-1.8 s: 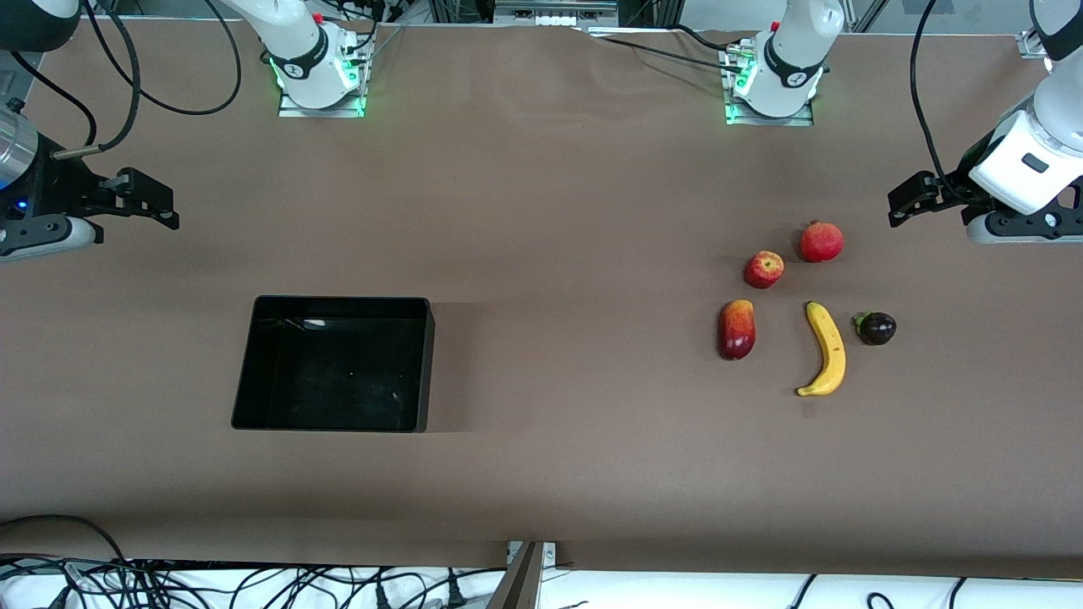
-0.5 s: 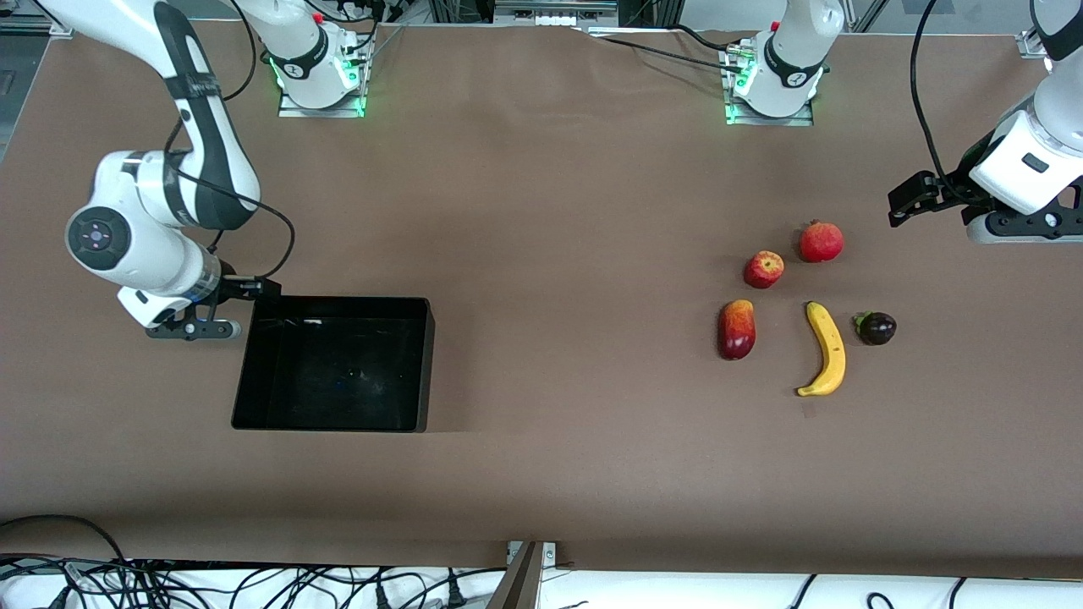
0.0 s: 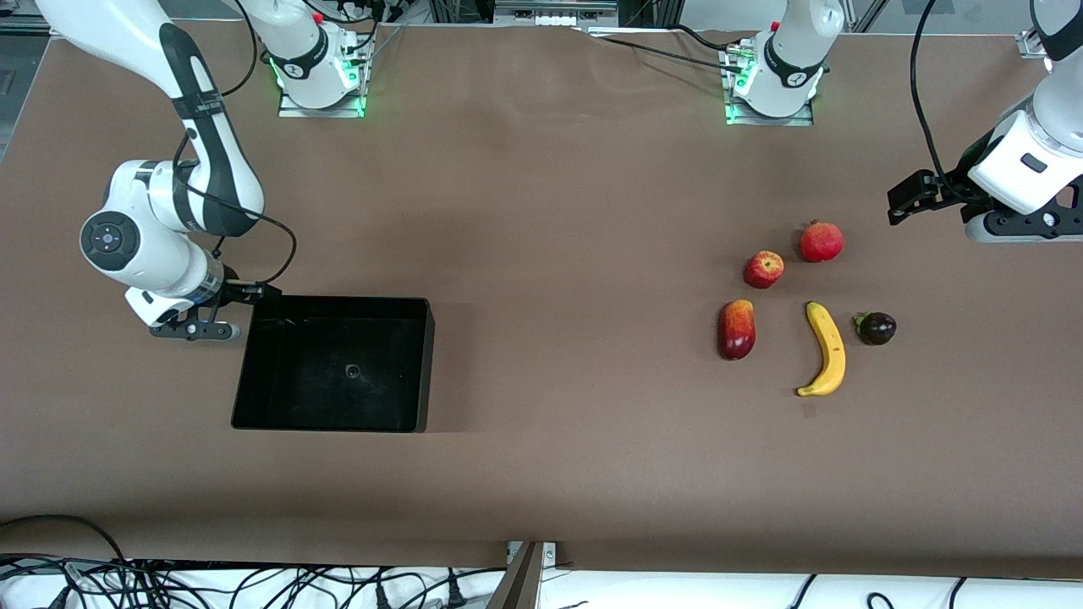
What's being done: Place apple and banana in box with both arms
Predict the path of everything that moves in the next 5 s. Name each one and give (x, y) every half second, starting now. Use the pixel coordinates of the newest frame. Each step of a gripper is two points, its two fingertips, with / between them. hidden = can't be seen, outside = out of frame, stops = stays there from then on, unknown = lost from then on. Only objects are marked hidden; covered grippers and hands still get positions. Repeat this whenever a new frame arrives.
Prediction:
black box: (333, 364) (333, 364) (333, 364) (336, 365) (386, 362) (500, 346) (600, 328) (621, 325) stops
robot's left gripper: (893, 219)/(960, 217) (893, 219)/(959, 217) (892, 219)/(959, 217) (892, 218)/(959, 216) (891, 217)/(958, 215) (892, 215)/(958, 213) (892, 215)/(959, 213) (861, 213)/(924, 213) (807, 250)/(860, 252) (762, 271)/(807, 275) (739, 275)/(782, 277)
robot's right gripper: (226, 300)/(272, 303) (216, 313)/(263, 317) (227, 328)/(272, 333) (249, 336)/(269, 338) (292, 344)/(295, 344) (417, 315)/(420, 315) (519, 298)/(521, 298) (535, 297)/(537, 297) (527, 304)/(544, 304) (404, 332)/(459, 330) (241, 275)/(301, 274)

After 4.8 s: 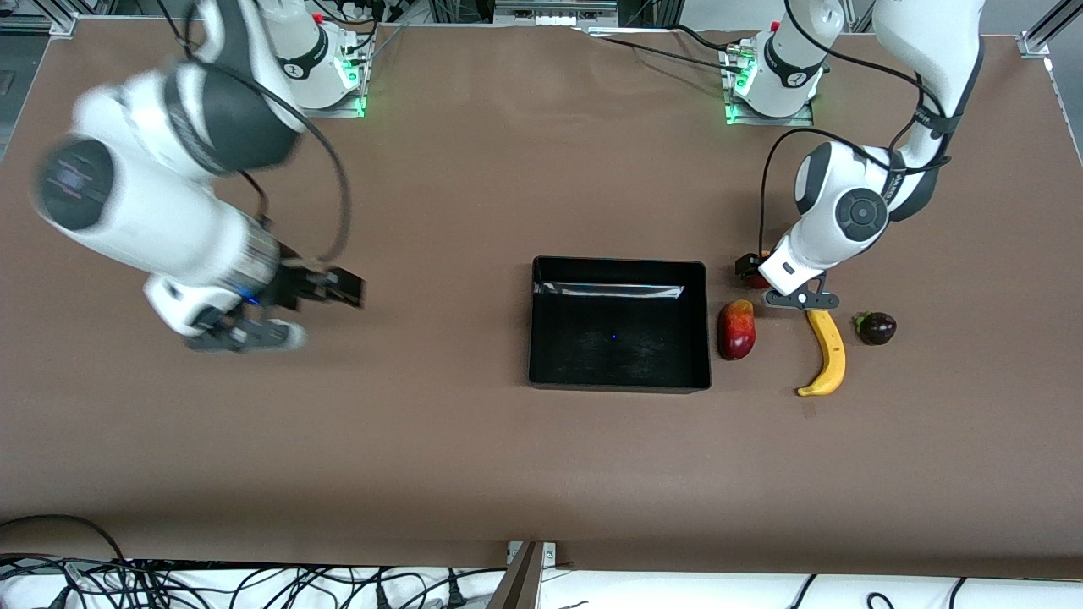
red-yellow apple: (763, 269) (771, 267) (767, 269) (708, 288) hidden hidden hidden (650, 308) stops
yellow banana: (826, 350) (826, 350) (826, 350) (826, 350) (826, 350) (826, 350) (826, 350) (826, 350) (826, 350) (819, 347) (765, 331)
robot's left gripper: (744, 276)/(787, 278) (741, 276)/(774, 278) (766, 277)/(802, 279) (666, 295)/(700, 289) (650, 313)/(682, 306) (633, 307)/(667, 299) (670, 325)/(717, 313) (816, 349)/(867, 351) (820, 358)/(864, 362) (823, 357)/(840, 359) (784, 343)/(803, 344)
robot's right gripper: (296, 303)/(354, 301) (160, 206)/(224, 203) (123, 199)/(188, 195) (105, 202)/(175, 199) (114, 217)/(183, 213) (116, 232)/(184, 227) stops

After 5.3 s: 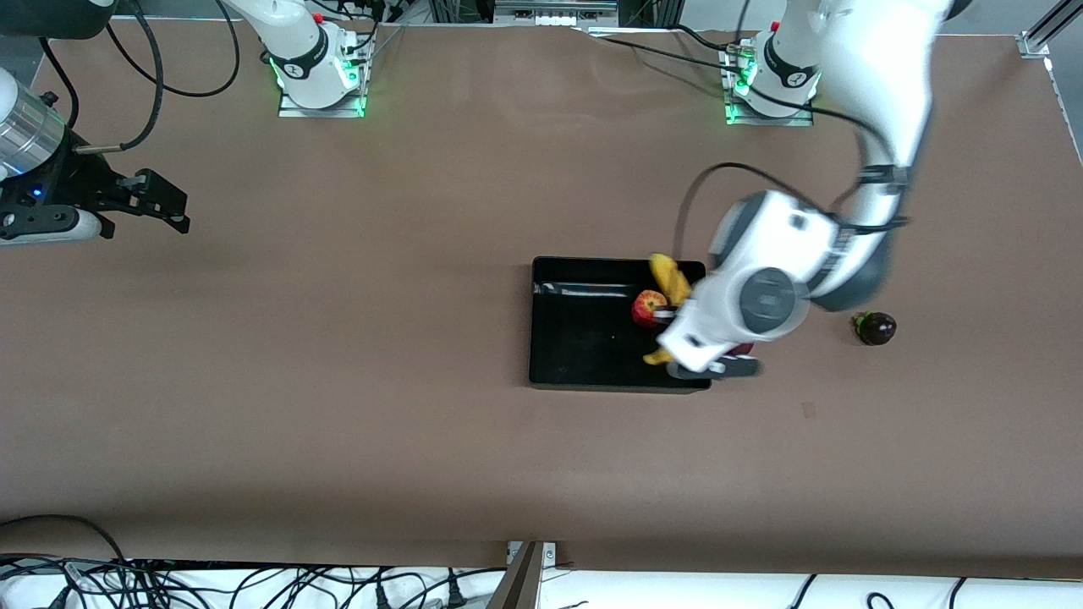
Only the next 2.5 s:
yellow banana: (674, 310) (590, 320) stops
robot's left gripper: (673, 316)/(691, 315) (593, 323)/(609, 321) (583, 337)/(622, 329) (768, 285)/(829, 278) (879, 232)/(948, 230) (883, 220)/(948, 218)

